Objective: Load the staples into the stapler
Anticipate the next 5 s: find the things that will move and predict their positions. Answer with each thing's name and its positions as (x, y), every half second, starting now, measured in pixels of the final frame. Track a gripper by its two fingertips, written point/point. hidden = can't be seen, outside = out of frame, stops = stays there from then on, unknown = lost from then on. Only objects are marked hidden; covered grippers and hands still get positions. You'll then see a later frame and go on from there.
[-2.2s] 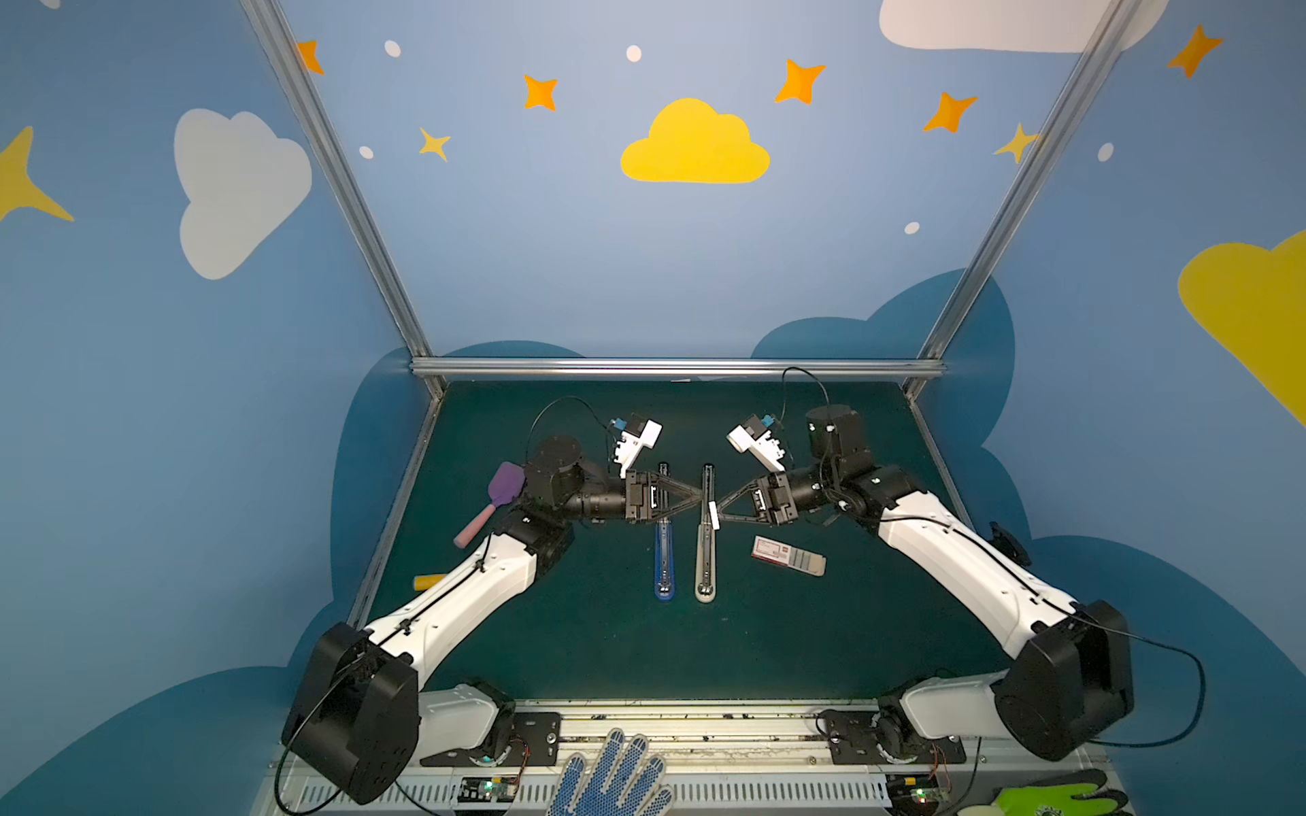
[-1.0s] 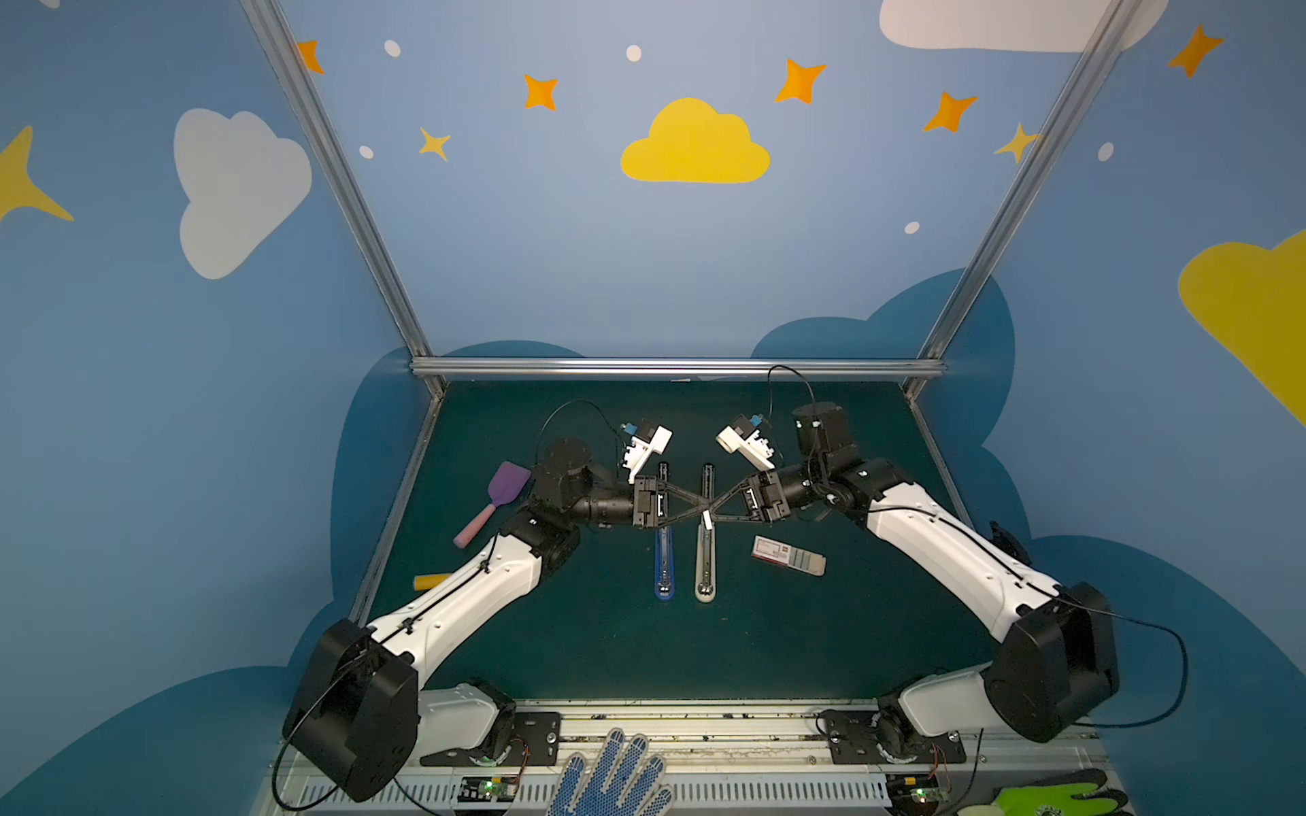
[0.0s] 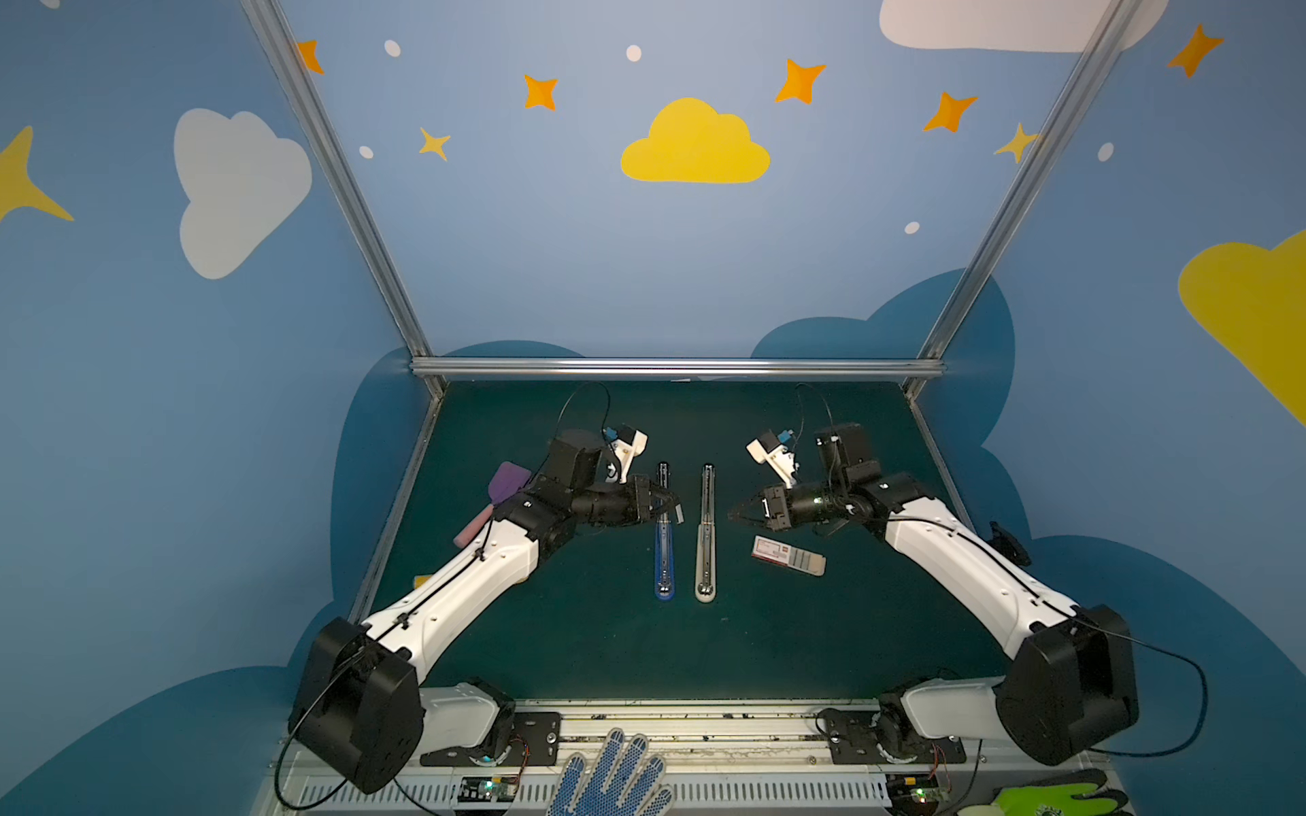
silver staple strip: (680, 514) (678, 512) (681, 509) (684, 508) hidden hidden hidden hidden hidden (711, 485) (730, 475)
left gripper: (680, 500)/(680, 506) (676, 505)/(678, 510) (677, 507)/(681, 511) (685, 503)/(689, 507) (699, 497)/(703, 501) (702, 501)/(706, 505) (702, 503)/(706, 508) (702, 508)/(706, 512) (701, 503)/(704, 508) (711, 485)/(711, 491) (732, 483)/(732, 489)
right gripper: (735, 508)/(737, 516) (722, 533)/(725, 543) (714, 549)/(718, 559) (722, 545)/(726, 555) (748, 534)/(752, 546) (753, 532)/(757, 545) (753, 532)/(757, 545) (753, 532)/(757, 545) (760, 520)/(763, 532) (767, 475)/(769, 483) (755, 461)/(755, 468)

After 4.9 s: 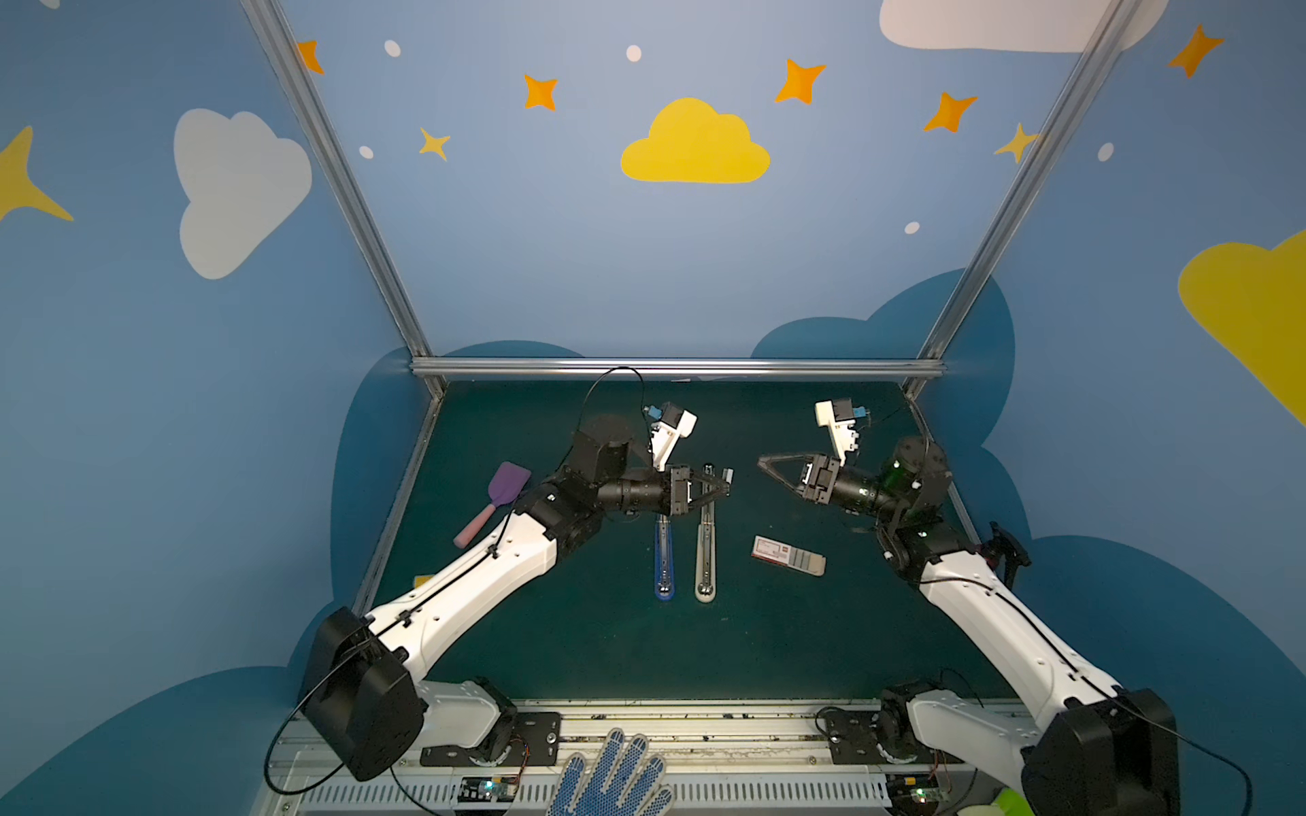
left gripper: (731, 483)/(731, 490) (739, 481)/(739, 486) (740, 481)/(740, 486) (742, 481)/(742, 486) (740, 481)/(740, 486) (729, 481)/(729, 488) (682, 494)/(683, 503) (627, 529)/(627, 546) (617, 545)/(617, 563) (624, 549)/(624, 565) (630, 549)/(630, 565)
right gripper: (759, 459)/(759, 465) (737, 469)/(737, 477) (737, 466)/(737, 474) (737, 463)/(738, 472) (737, 461)/(739, 469) (739, 461)/(740, 468) (739, 462)/(739, 469) (716, 488)/(719, 494) (704, 505)/(709, 508) (702, 514)/(708, 516) (701, 517)/(707, 519)

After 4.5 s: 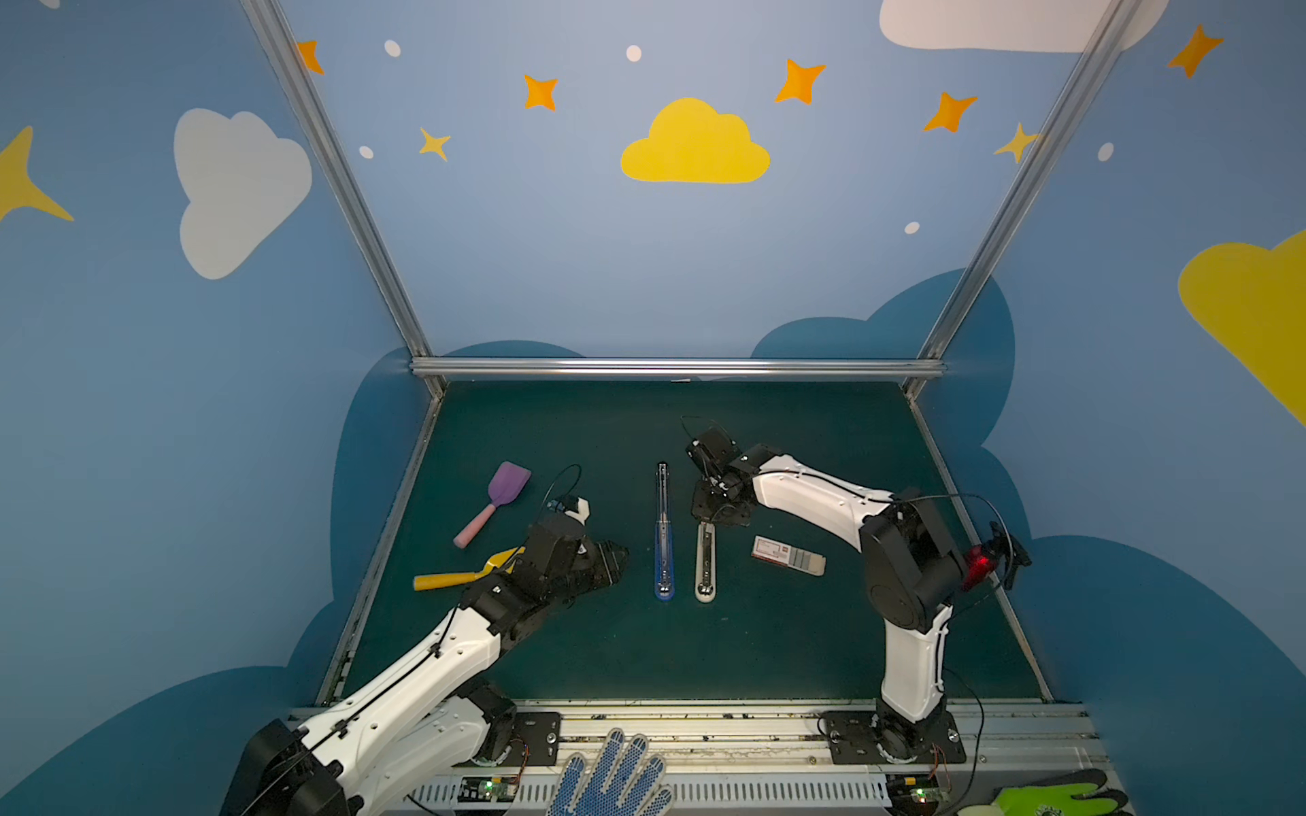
left gripper: (624, 549)/(624, 565) (630, 549)/(630, 565) (633, 549)/(633, 565) (635, 549)/(635, 565) (633, 549)/(633, 565) (631, 549)/(631, 565) (637, 548)/(637, 564) (651, 549)/(651, 564) stops

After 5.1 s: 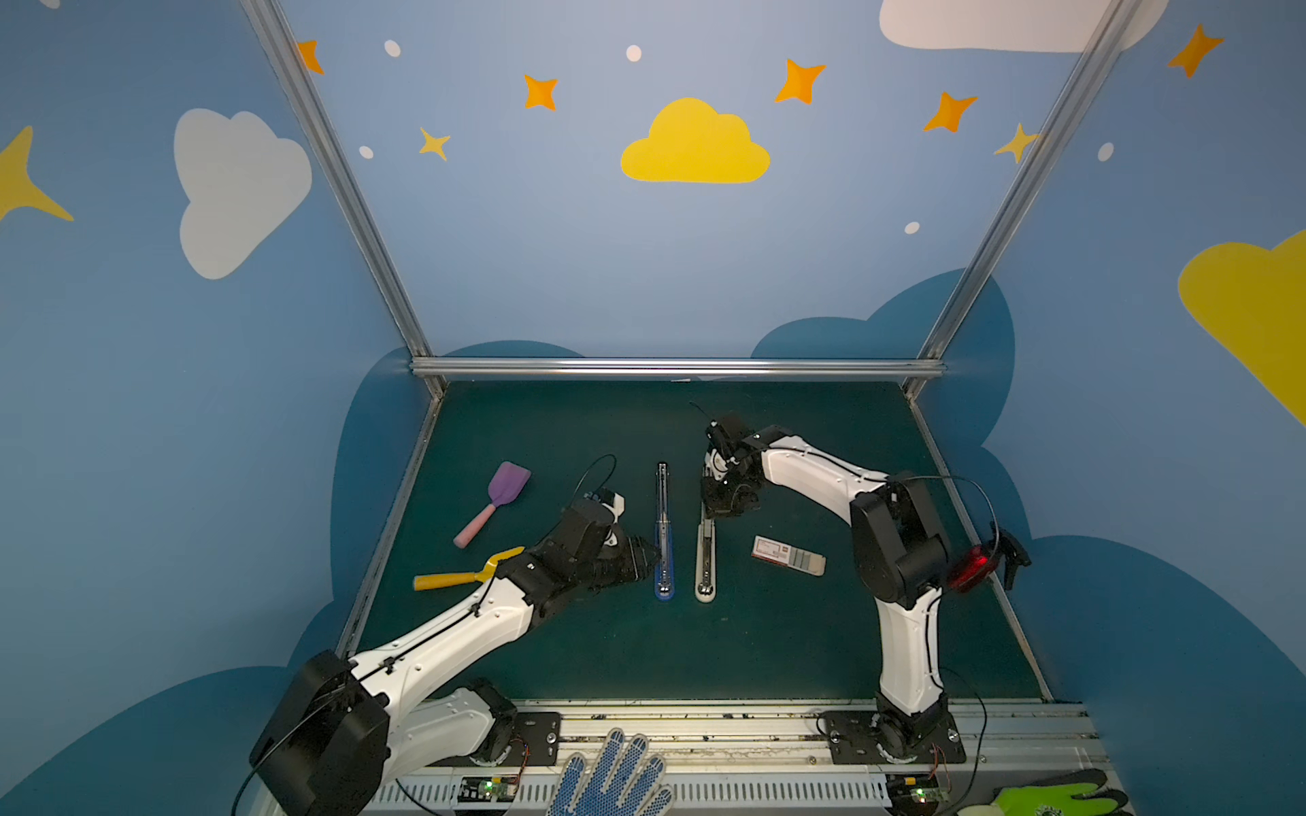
left gripper: (655, 551)/(655, 565) (654, 551)/(654, 565) (653, 551)/(653, 565) (653, 551)/(653, 565) (653, 551)/(653, 565) (654, 551)/(654, 565) (655, 551)/(655, 565) (668, 551)/(668, 567) (706, 545)/(706, 563) (703, 574)/(723, 580) (695, 571)/(718, 577)
right gripper: (706, 510)/(712, 512) (705, 519)/(711, 521) (704, 527)/(710, 529) (703, 535)/(709, 537) (702, 543)/(708, 545) (704, 543)/(710, 545) (706, 543)/(712, 545) (720, 527)/(725, 532) (759, 514)/(763, 524) (773, 523)/(777, 533) (778, 510)/(782, 521)

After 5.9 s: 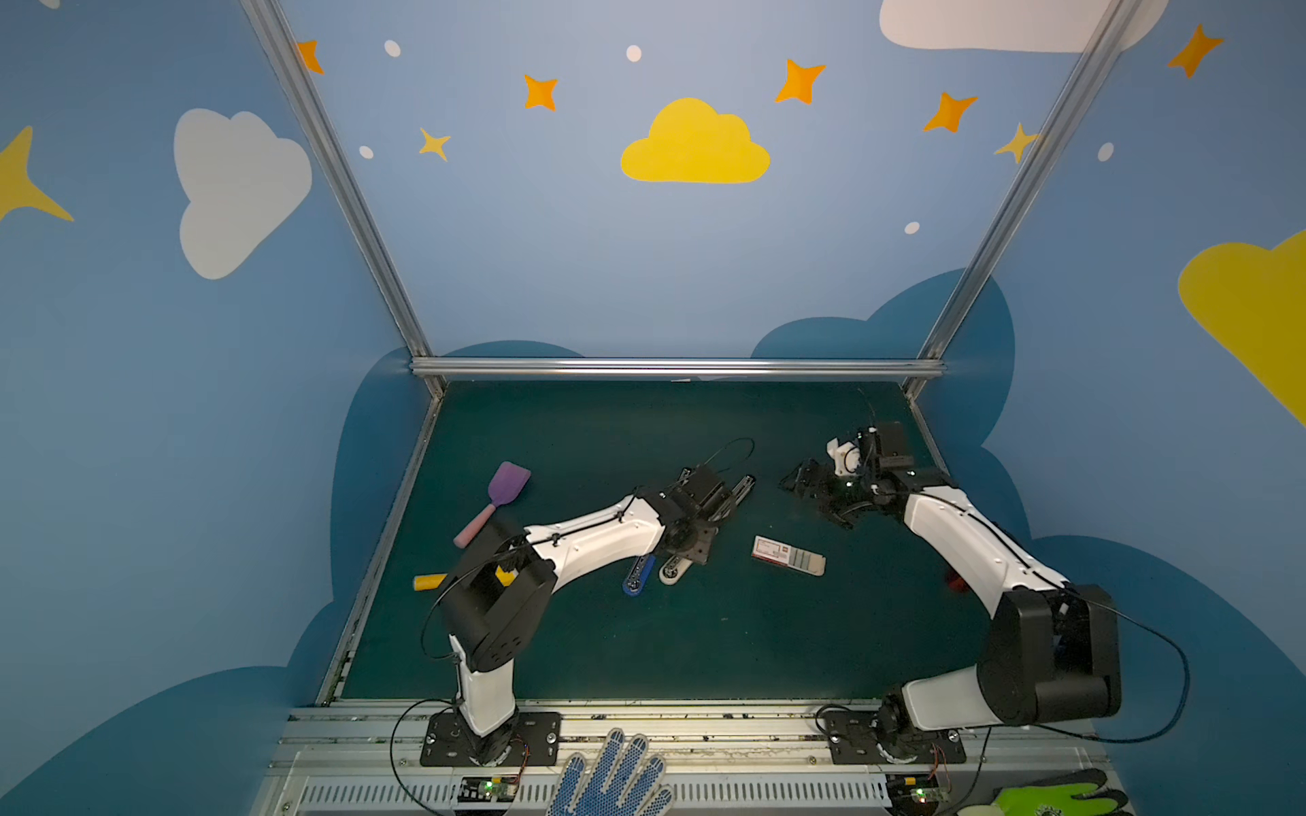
left gripper: (680, 551)/(700, 561) (717, 517)/(735, 528) (719, 517)/(737, 527) (713, 527)/(729, 537) (717, 528)/(733, 538) (718, 528)/(735, 539) (721, 526)/(737, 536) (720, 524)/(739, 534) (689, 552)/(706, 565) (659, 593)/(671, 604) (668, 588)/(680, 597)
right gripper: (784, 479)/(788, 490) (794, 475)/(796, 487) (784, 479)/(786, 491) (775, 475)/(780, 489) (765, 472)/(771, 488) stops

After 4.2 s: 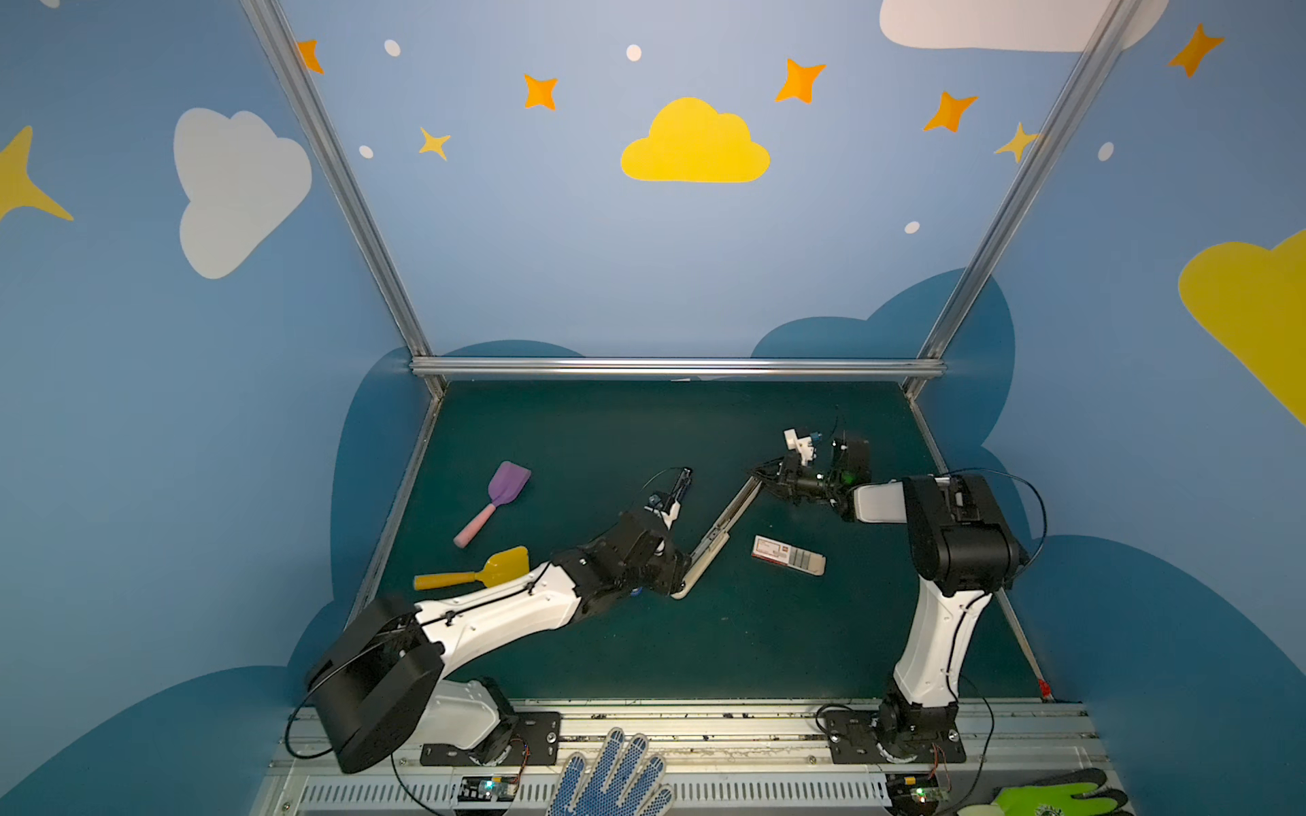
beige stapler: (716, 537) (716, 537) (716, 537) (717, 537) (720, 540) (718, 545) (714, 553) (709, 561) stops
left gripper: (669, 571)/(684, 585) (658, 597)/(671, 607) (672, 585)/(684, 593) stops
right gripper: (757, 471)/(765, 479) (757, 471)/(765, 479) (757, 471)/(765, 479) (758, 471)/(766, 479) (756, 472)/(764, 480) (739, 474)/(747, 483) (721, 483)/(729, 493) (708, 496)/(716, 506) (702, 504)/(710, 514) (697, 513)/(705, 523) (694, 518)/(702, 528)

